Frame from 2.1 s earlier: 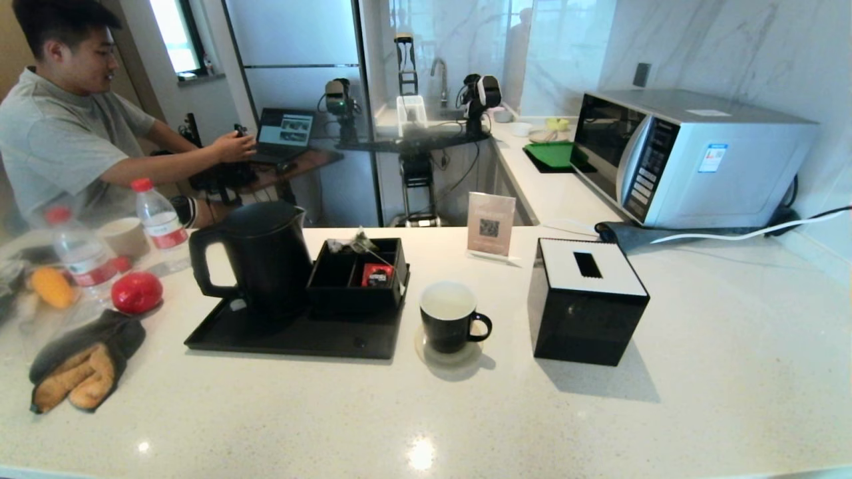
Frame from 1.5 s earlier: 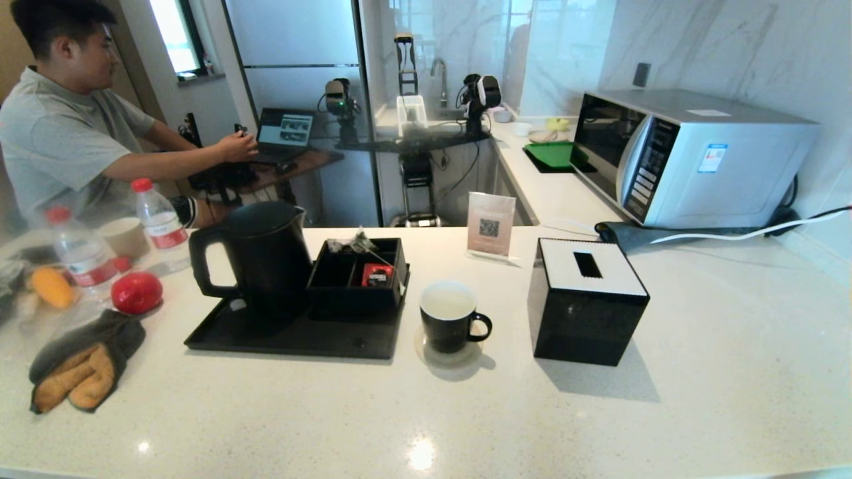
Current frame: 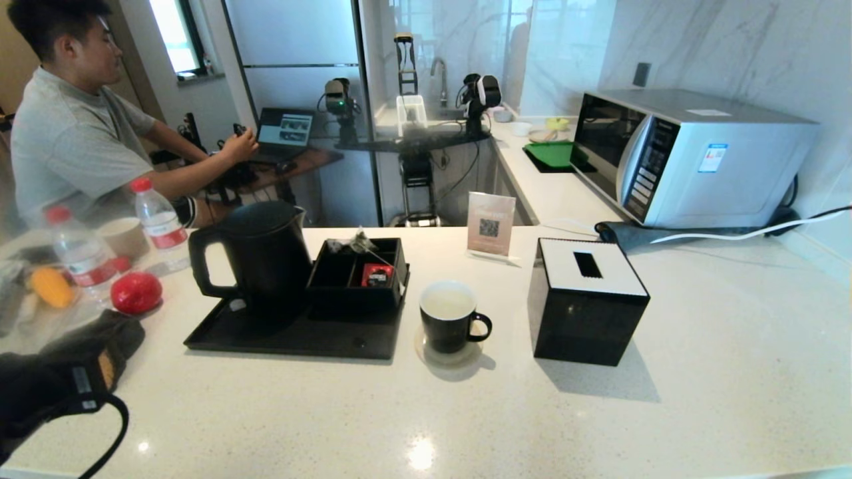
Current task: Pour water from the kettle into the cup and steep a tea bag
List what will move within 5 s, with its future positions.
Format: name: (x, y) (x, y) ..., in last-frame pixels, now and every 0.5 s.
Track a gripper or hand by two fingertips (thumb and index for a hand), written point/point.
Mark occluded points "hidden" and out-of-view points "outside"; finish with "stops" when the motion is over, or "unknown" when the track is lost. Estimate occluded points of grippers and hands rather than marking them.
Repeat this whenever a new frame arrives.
hand on the right: (248, 132)/(256, 134) (246, 128)/(255, 131) (245, 124)/(254, 128) (243, 118)/(252, 121) (244, 101)/(253, 102) (258, 92)/(268, 89) (276, 97)/(292, 101) (290, 100)/(306, 105) (293, 97)/(309, 102) (292, 92)/(307, 97) (293, 89)/(308, 94)
robot's left gripper: (94, 343)/(102, 342) (119, 338)/(174, 331) (137, 314)/(203, 305) (148, 294)/(215, 286) (143, 289)/(211, 280) (145, 283)/(213, 274) (139, 277)/(207, 267) (135, 269)/(202, 259) (146, 275)/(211, 266) (158, 270)/(221, 261) (153, 255)/(217, 246)

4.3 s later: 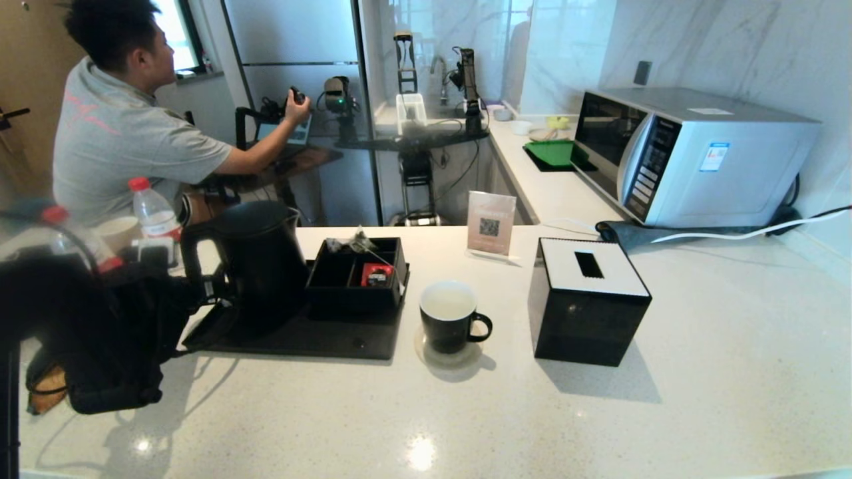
black electric kettle: (256, 259) (256, 259) (256, 259) (258, 258) (258, 258) (257, 258) (256, 257) (253, 254) (248, 251) (239, 244) (233, 244)
hand on the right: (292, 93)/(307, 98) (292, 90)/(308, 94) (294, 88)/(309, 93) (292, 88)/(307, 92) (290, 87)/(304, 89) (289, 85)/(302, 84) (288, 85)/(299, 80) (291, 88)/(298, 82) (290, 88)/(297, 82) (296, 93)/(304, 87) (300, 94)/(308, 90)
robot's left gripper: (157, 274)/(220, 265) (155, 259)/(218, 251) (151, 242)/(215, 234) (153, 236)/(217, 230) (158, 229)/(221, 225) (163, 224)/(225, 222) (180, 222)/(208, 221) (186, 222)/(203, 222) (180, 217)/(197, 216) (166, 209)/(183, 207) (148, 199)/(167, 197)

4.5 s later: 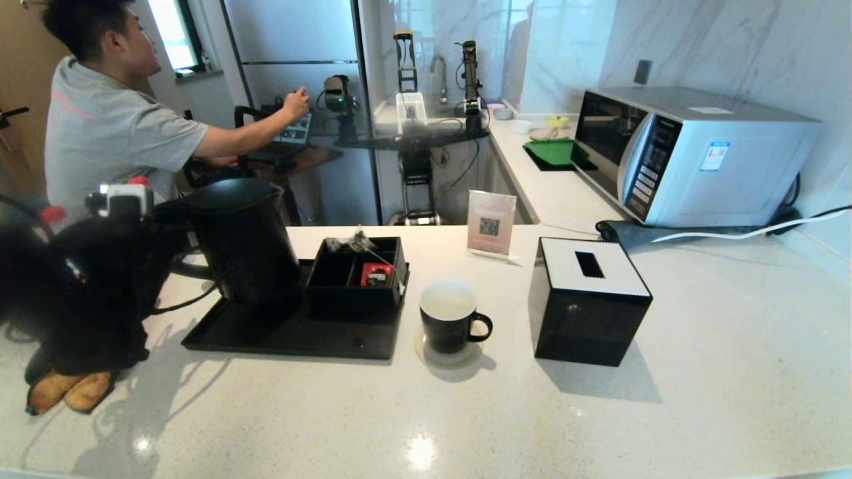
black electric kettle: (238, 243) (233, 244) (227, 245) (238, 262) (255, 277) (282, 285) (316, 287) (336, 286) (345, 291) (347, 294) (348, 298)
hand on the right: (297, 93)/(305, 88) (300, 94)/(308, 90) (303, 96)/(311, 92) (304, 96)/(311, 92) (301, 94)/(309, 90) (292, 92)/(302, 88) (279, 92)/(293, 88) (263, 92)/(279, 89) (259, 91)/(276, 90) (266, 90)/(282, 94) (268, 91)/(285, 95)
robot's left gripper: (165, 208)/(182, 206) (147, 199)/(166, 197) (143, 202)/(163, 201) (150, 205)/(171, 204) (176, 217)/(199, 219) (199, 213)/(222, 218) (235, 203)/(258, 208) (262, 212)/(283, 218) (278, 217)/(298, 224) (284, 221)/(303, 228) (292, 224)/(309, 233)

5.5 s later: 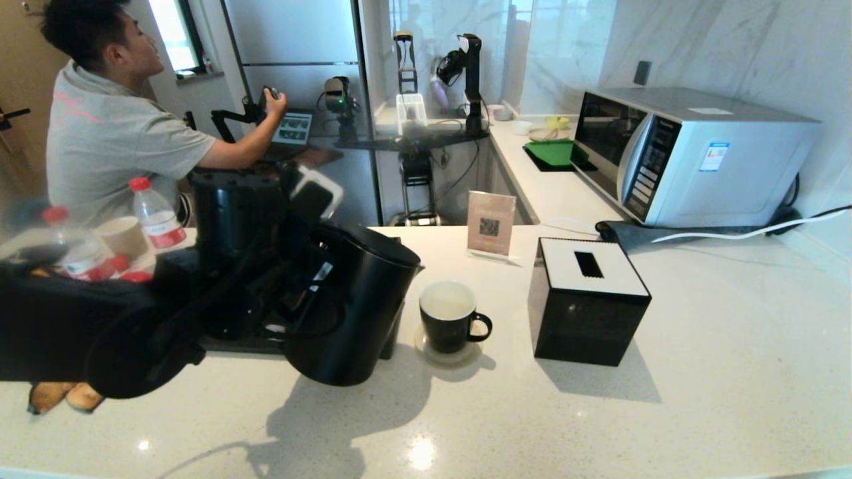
robot's left gripper: (298, 225)/(315, 235) (307, 225)/(323, 235) (312, 222)/(329, 233) (316, 221)/(332, 232) (314, 214)/(331, 226) (309, 216)/(325, 227) (309, 217)/(325, 230) (315, 212)/(330, 226) (324, 212)/(338, 226) stops

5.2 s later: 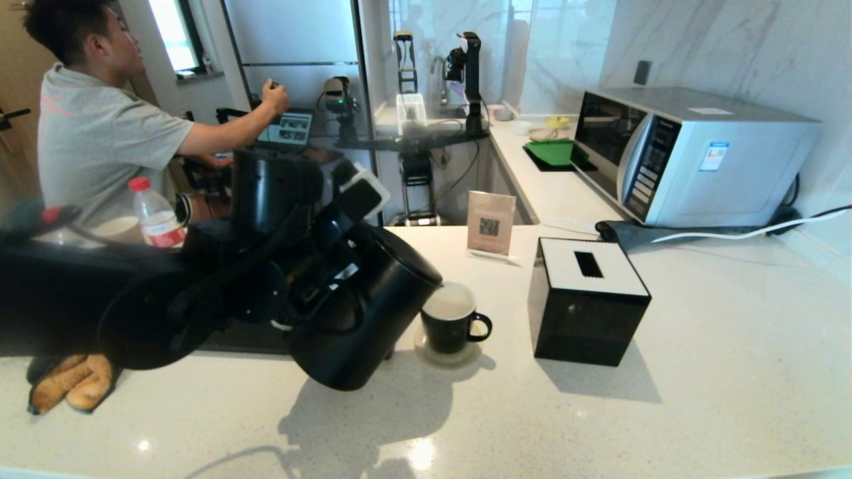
black electric kettle: (361, 303) (359, 302) (358, 303) (357, 305) (355, 309) (357, 309) (357, 309) (357, 308) (355, 304) (345, 290) (295, 239)
hand on the right: (269, 82)/(282, 87) (278, 87)/(290, 88) (285, 88)/(297, 90) (292, 90)/(304, 93) (292, 90)/(304, 93) (292, 89)/(304, 92) (287, 89)/(301, 90) (280, 88)/(297, 91) (275, 92)/(294, 97) (274, 101)/(292, 105) (276, 105)/(292, 108)
robot's left gripper: (328, 217)/(342, 231) (329, 214)/(342, 229) (329, 215)/(342, 230) (329, 215)/(342, 229) (329, 219)/(342, 234) (330, 219)/(343, 234) (330, 219)/(343, 234) (329, 219)/(342, 233) (322, 217)/(336, 230) (299, 204)/(317, 217) (226, 150)/(251, 159)

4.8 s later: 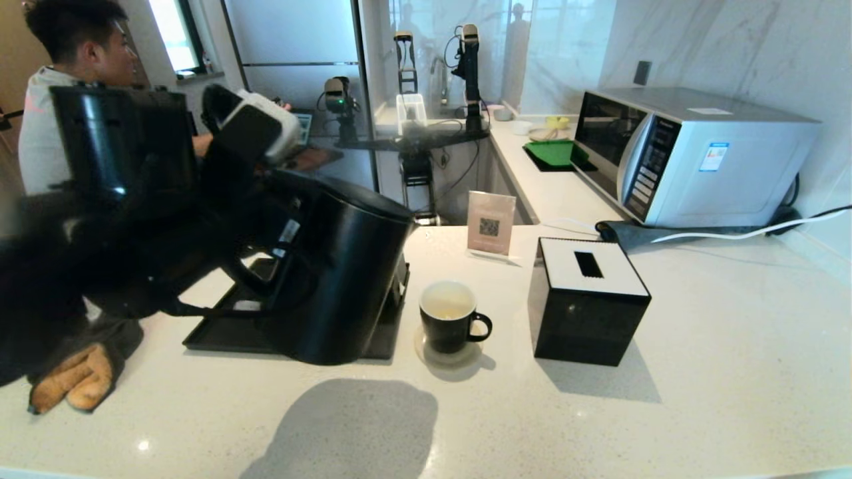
black electric kettle: (326, 267) (249, 198) (182, 195) (198, 222) (227, 253) (240, 260) (247, 259) (254, 258) (257, 258) stops
hand on the right: (276, 105)/(292, 108) outside (258, 113)/(274, 113) (266, 108)/(278, 107) (275, 103)/(282, 100) (281, 104)/(289, 101) (286, 109)/(296, 105) (292, 113)/(302, 109) (295, 115)/(305, 111) stops
hand on the left: outside outside outside outside (204, 117)/(212, 109) (207, 116)/(215, 108) (211, 115)/(219, 107) (216, 114)/(224, 106) (219, 114)/(227, 106) stops
robot's left gripper: (265, 179)/(286, 190) (149, 122)/(178, 129) (48, 146)/(80, 144) (69, 182)/(96, 178) (136, 229)/(157, 226) (167, 230)/(186, 227) (183, 242)/(200, 239) (188, 241)/(204, 239) (183, 245)/(219, 240) (172, 251)/(226, 244) (158, 253)/(221, 245)

